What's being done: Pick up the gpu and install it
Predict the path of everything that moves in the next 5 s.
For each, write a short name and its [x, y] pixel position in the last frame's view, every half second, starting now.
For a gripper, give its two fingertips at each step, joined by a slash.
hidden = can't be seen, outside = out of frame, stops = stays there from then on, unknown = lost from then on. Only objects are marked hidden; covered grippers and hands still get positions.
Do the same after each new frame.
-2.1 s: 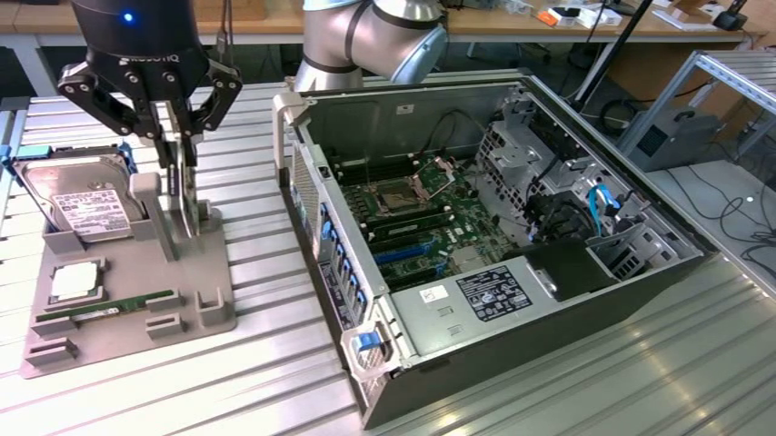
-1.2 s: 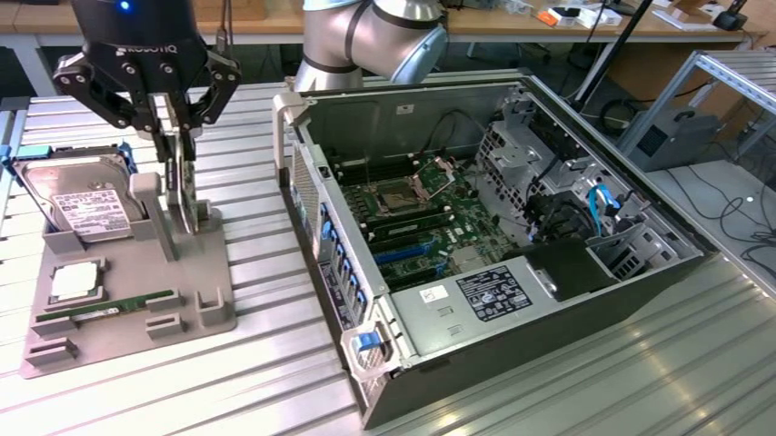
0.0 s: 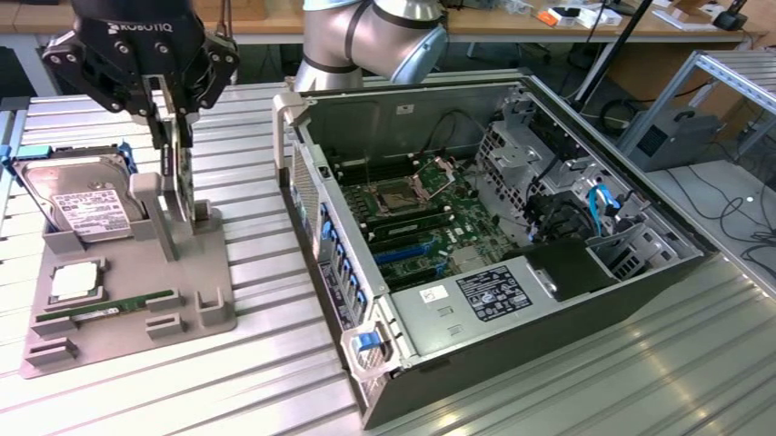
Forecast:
graphics card: [178, 165] [177, 160] [175, 156] [174, 151] [173, 146] [170, 138] [169, 134] [169, 132] [171, 131] [175, 129] [184, 129]
gripper: [188, 140]/[168, 142] [187, 136]/[167, 137] [186, 131]/[165, 133] [185, 127]/[164, 128] [184, 123]/[163, 124] [182, 116]/[161, 117] [181, 112]/[160, 114] [180, 108]/[159, 110] [182, 108]/[161, 109] [187, 108]/[165, 109] [196, 107]/[175, 108]

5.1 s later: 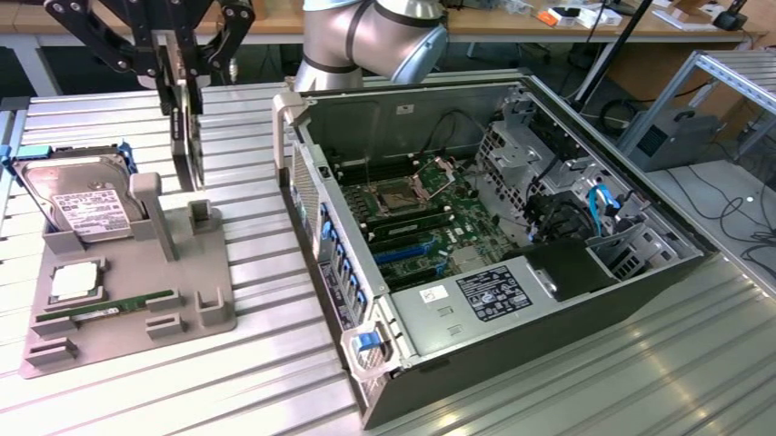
graphics card: [186, 128] [194, 127] [201, 126] [207, 125] [215, 124] [221, 123] [226, 122] [233, 121] [240, 120] [249, 120] [256, 119]
gripper: [198, 107]/[177, 108] [204, 107]/[184, 108] [212, 106]/[192, 107] [217, 105]/[197, 107] [225, 105]/[205, 106] [232, 104]/[212, 105] [236, 104]/[217, 105] [244, 103]/[224, 104] [250, 103]/[230, 104] [257, 102]/[238, 103] [264, 102]/[245, 103]

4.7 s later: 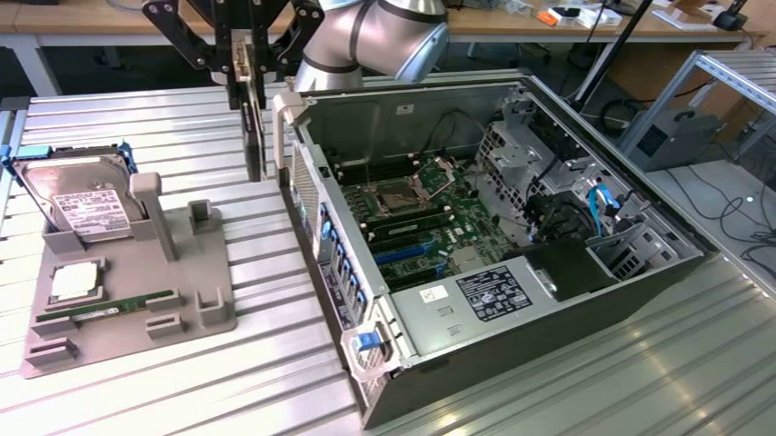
graphics card: [252, 119] [259, 119] [266, 118] [271, 117] [276, 117] [283, 117] [289, 117] [295, 117] [306, 116] [317, 116] [325, 116]
gripper: [260, 102]/[241, 103] [266, 102]/[248, 103] [273, 101]/[254, 102] [278, 101]/[260, 102] [284, 100]/[266, 101] [288, 100]/[270, 101] [294, 100]/[276, 100] [300, 99]/[282, 100] [310, 98]/[293, 99] [322, 97]/[305, 98] [330, 97]/[313, 98]

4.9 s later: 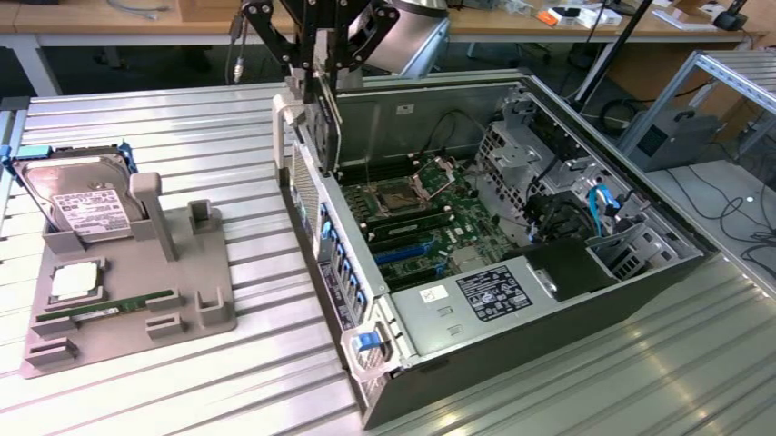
graphics card: [324, 116] [330, 115] [336, 115] [341, 115] [350, 114] [359, 114] [368, 113] [376, 113] [384, 112] [392, 111] [400, 110]
gripper: [328, 97]/[311, 98] [334, 96]/[318, 97] [340, 96]/[324, 97] [345, 95]/[329, 96] [354, 95]/[338, 96] [361, 94]/[346, 95] [367, 94]/[352, 94] [375, 93]/[360, 94] [385, 92]/[370, 93] [395, 91]/[381, 92] [403, 91]/[388, 92]

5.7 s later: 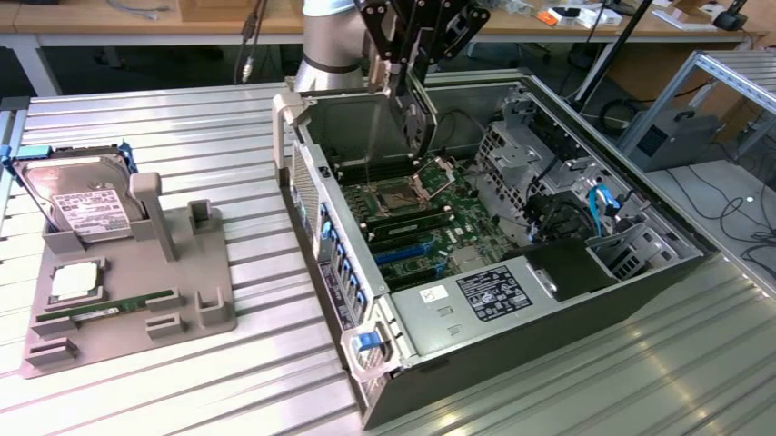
graphics card: [411, 109] [418, 108] [424, 108] [431, 107] [437, 107] [440, 109] [443, 111] [445, 112] stops
gripper: [415, 90]/[400, 91] [423, 89]/[409, 90] [428, 89]/[414, 89] [434, 88]/[420, 89] [441, 89]/[427, 89] [443, 92]/[430, 92] [446, 94]/[433, 95] [448, 96]/[435, 97] [450, 98]/[436, 98] stops

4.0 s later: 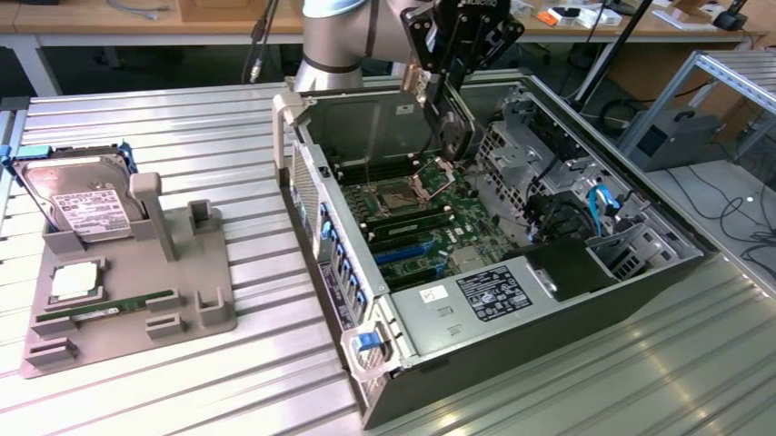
graphics card: [446, 114] [447, 115] [448, 117] [450, 118] [450, 120] [450, 122] [450, 123] [450, 125] stops
gripper: [450, 98]/[436, 98] [451, 99]/[438, 100] [453, 100]/[440, 101] [454, 102]/[441, 102] [455, 103]/[442, 104] [454, 105]/[442, 106] [454, 107]/[441, 108] [454, 109]/[441, 109] stops

